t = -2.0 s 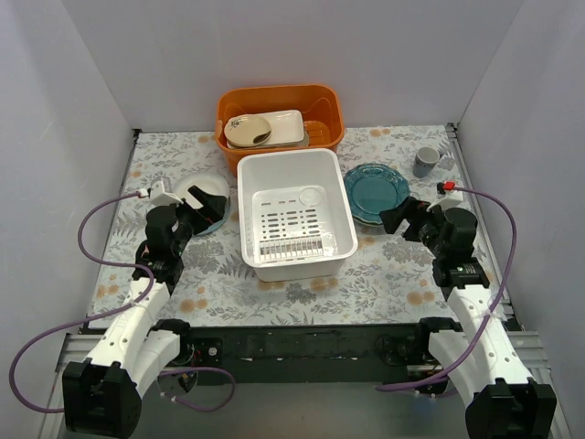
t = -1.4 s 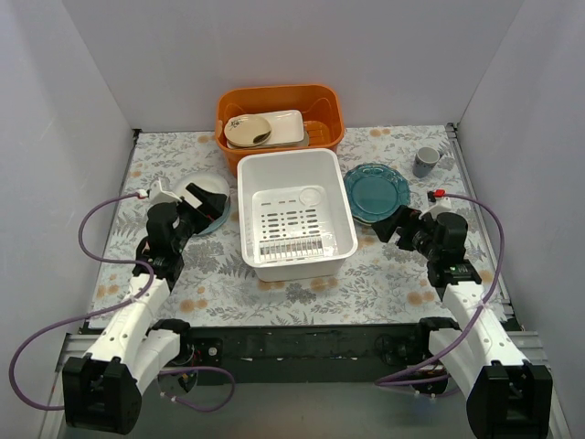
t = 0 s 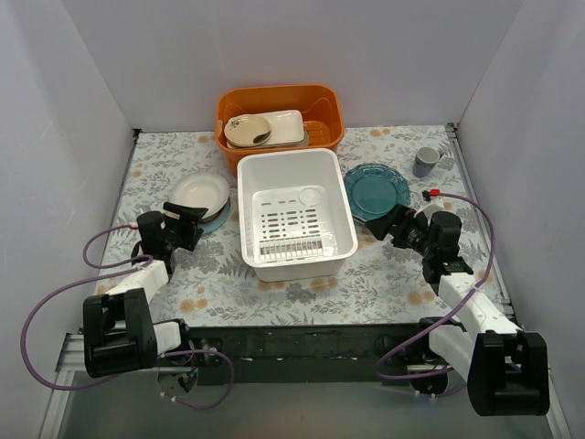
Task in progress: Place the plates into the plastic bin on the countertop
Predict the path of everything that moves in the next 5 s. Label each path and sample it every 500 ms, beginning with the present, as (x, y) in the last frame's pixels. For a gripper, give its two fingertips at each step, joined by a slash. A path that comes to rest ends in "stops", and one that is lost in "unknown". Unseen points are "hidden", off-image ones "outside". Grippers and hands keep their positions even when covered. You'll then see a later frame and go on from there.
white plate: (200, 195) (201, 194) (201, 193) (200, 192) (192, 191) (185, 183) (185, 171) (190, 161) (195, 158) (207, 153) (219, 151)
robot's left gripper: (202, 228)/(206, 209) (201, 227)/(204, 211) (204, 215)/(204, 212) (202, 211)/(202, 210) (194, 210)/(195, 209) (188, 203)/(189, 202) (188, 192)/(188, 191) (189, 184)/(190, 183) (193, 183)/(194, 182) (203, 179)/(203, 177) (211, 178)/(211, 177)

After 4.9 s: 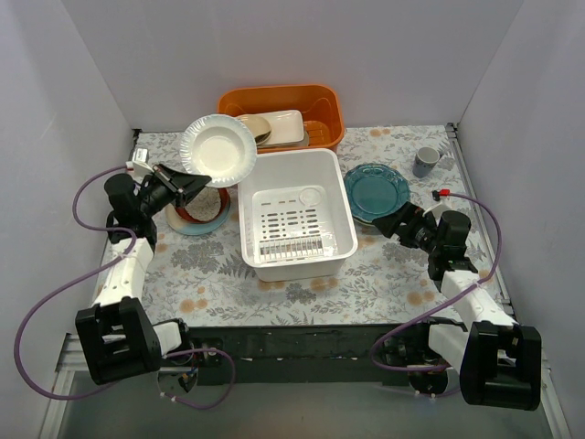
white plate: (218, 151) (227, 153) (248, 160) (272, 169) (288, 179) (298, 195) (303, 206) (305, 208) (302, 208) stops
robot's left gripper: (210, 177)/(210, 176) (214, 179)/(214, 178) (238, 179)/(238, 178) (256, 187)/(257, 186) (271, 194)/(272, 193) (279, 206)/(281, 205) (286, 218)/(287, 217) (286, 215)/(288, 215) (276, 222)/(285, 220) (270, 223)/(291, 221) (268, 223)/(298, 221)

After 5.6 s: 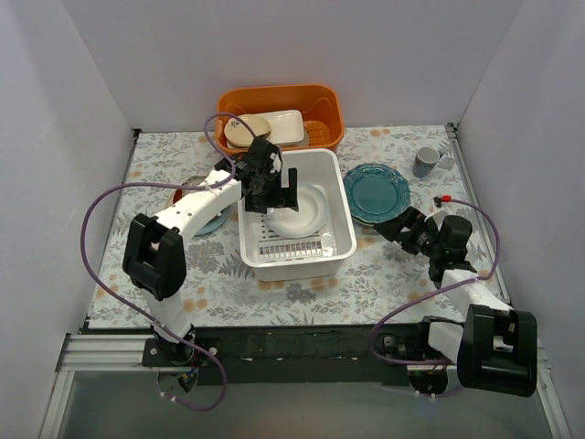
robot's left gripper: (267, 212)/(298, 210) (270, 192)/(301, 188) (265, 183)/(296, 178) (263, 191)/(294, 186) (260, 196)/(290, 191) (258, 198)/(289, 194) (256, 199)/(287, 195) (255, 192)/(286, 188) (254, 192)/(285, 188) (253, 191)/(284, 186) (247, 188)/(278, 182)
robot's right gripper: (376, 225)/(391, 234) (380, 226)/(395, 236) (386, 224)/(398, 234) (391, 225)/(393, 229) (392, 221)/(393, 225) (393, 215)/(394, 219) (394, 208)/(394, 212) (390, 205)/(390, 205) (391, 205)/(391, 205) (393, 205)/(393, 205) (400, 207)/(400, 207)

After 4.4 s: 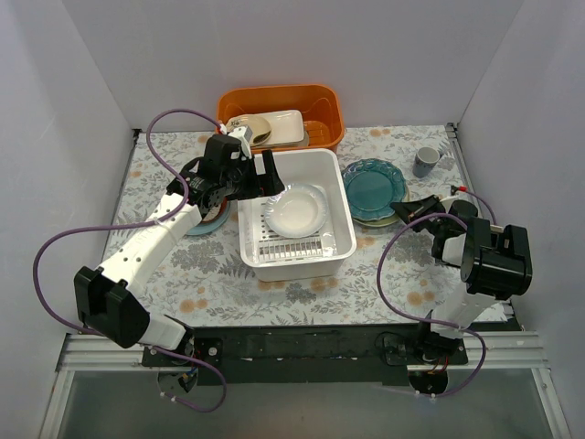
teal scalloped plate: (373, 189) (379, 191) (385, 191) (392, 189) (395, 189) (395, 189) (397, 184) (400, 174) (399, 167) (380, 165) (350, 170)
robot's left gripper: (253, 191)/(284, 186) (248, 189)/(280, 184) (227, 190)/(256, 180) (213, 197)/(239, 184) (202, 205)/(226, 189) (196, 210)/(217, 191) (191, 198)/(212, 178) (187, 198)/(207, 177) (186, 202)/(206, 182) (181, 203)/(202, 183) (177, 203)/(199, 184)
robot's right gripper: (393, 204)/(393, 204) (398, 206)/(398, 206) (406, 206)/(406, 206) (414, 204)/(414, 204) (418, 204)/(418, 204) (417, 205)/(417, 205) (420, 202)/(420, 202) (425, 193)/(425, 193) (425, 186)/(425, 186) (415, 179)/(415, 179) (382, 174)/(382, 174)

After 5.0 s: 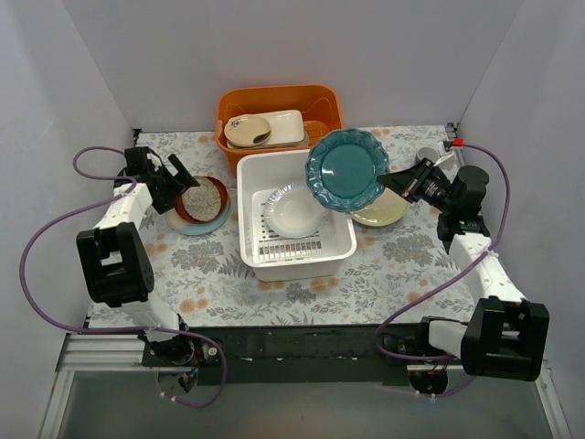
teal scalloped plate: (347, 170) (328, 179) (311, 189) (296, 198) (289, 201) (292, 204) (294, 207) (299, 209) (306, 211) stops
white plastic bin: (296, 214) (296, 214) (296, 214) (296, 214) (298, 214) (302, 214) (307, 215) stops
robot's right gripper: (379, 176)/(379, 176) (359, 183)/(359, 183) (340, 188)/(340, 188) (323, 192)/(323, 192) (312, 194)/(312, 194) (309, 194)/(313, 194) (312, 196)/(322, 196) (317, 201)/(328, 201) (325, 195)/(340, 195) (360, 178)/(370, 178) (368, 209)/(368, 209)

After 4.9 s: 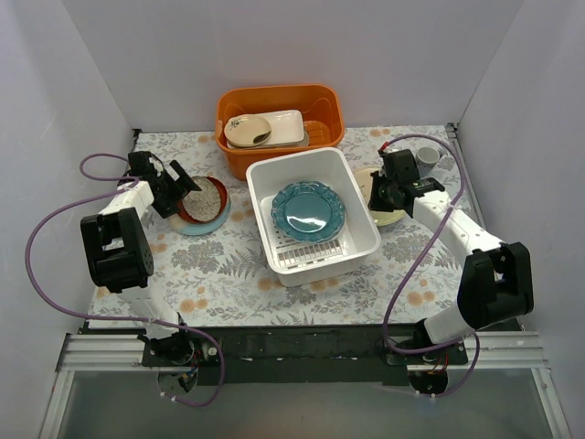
speckled beige plate: (201, 198) (201, 198) (201, 198) (201, 198) (203, 197) (203, 196) (200, 189) (197, 182) (195, 175) (194, 168) (206, 170)
white plastic bin: (312, 216) (305, 217) (303, 217) (301, 217) stops
robot's left gripper: (180, 209)/(200, 189) (180, 205)/(199, 184) (179, 205)/(195, 187) (183, 205)/(193, 194) (187, 204)/(188, 202) (187, 204)/(189, 202) (185, 198)/(186, 196) (181, 189)/(182, 187) (178, 184)/(179, 183) (175, 179)/(176, 177) (186, 179)/(188, 177)
robot's right gripper: (370, 206)/(370, 206) (356, 211)/(356, 211) (350, 214)/(351, 214) (349, 218)/(350, 218) (348, 218)/(349, 218) (345, 219)/(353, 219) (347, 223)/(363, 224) (353, 227)/(372, 229) stops

